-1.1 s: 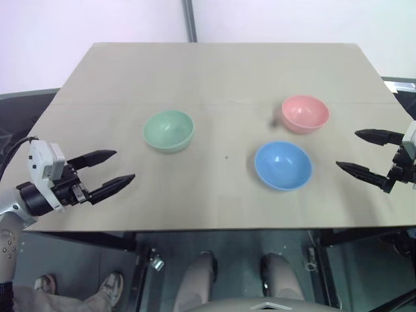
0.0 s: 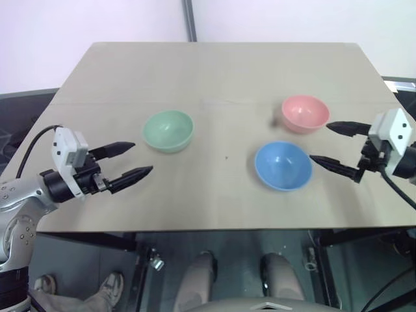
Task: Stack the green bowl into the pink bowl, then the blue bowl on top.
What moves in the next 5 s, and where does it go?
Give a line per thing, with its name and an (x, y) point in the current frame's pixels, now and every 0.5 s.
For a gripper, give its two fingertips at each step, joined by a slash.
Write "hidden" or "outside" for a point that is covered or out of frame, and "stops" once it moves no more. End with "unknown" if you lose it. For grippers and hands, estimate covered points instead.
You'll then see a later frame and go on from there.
pink bowl: (304, 114) (304, 114) (304, 112) (294, 108) (248, 130) (224, 141) stops
green bowl: (166, 132) (166, 132) (166, 132) (166, 132) (166, 132) (166, 132) (166, 132) (162, 126) (176, 114) (212, 119) (226, 140)
left gripper: (135, 144)/(153, 167) (153, 148)/(164, 175) (152, 156)/(164, 185) (151, 156)/(164, 185) (150, 154)/(164, 183) (138, 144)/(157, 170) (138, 135)/(154, 161) (148, 137)/(154, 155) (168, 136)/(170, 142) (202, 130)/(203, 141) (209, 134)/(205, 158)
right gripper: (326, 125)/(309, 156) (311, 106)/(294, 130) (299, 111)/(286, 129) (283, 121)/(277, 128) (241, 138)/(238, 149) (218, 129)/(214, 161) (234, 120)/(227, 157) (255, 120)/(245, 156) (264, 119)/(252, 155) (271, 121)/(258, 156) (278, 136)/(266, 166)

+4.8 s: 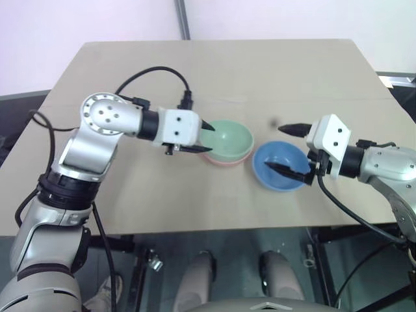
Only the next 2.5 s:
blue bowl: (282, 166) (285, 163) (287, 159) (266, 146) (242, 139) (228, 135)
left gripper: (215, 129)/(213, 150) (199, 142)/(195, 170) (183, 154)/(177, 190) (169, 159)/(167, 196) (153, 155)/(162, 186) (144, 152)/(159, 181)
right gripper: (278, 128)/(264, 162) (279, 148)/(269, 170) (281, 168)/(275, 178) (270, 163)/(264, 173) (268, 148)/(261, 169) (266, 139)/(260, 166)

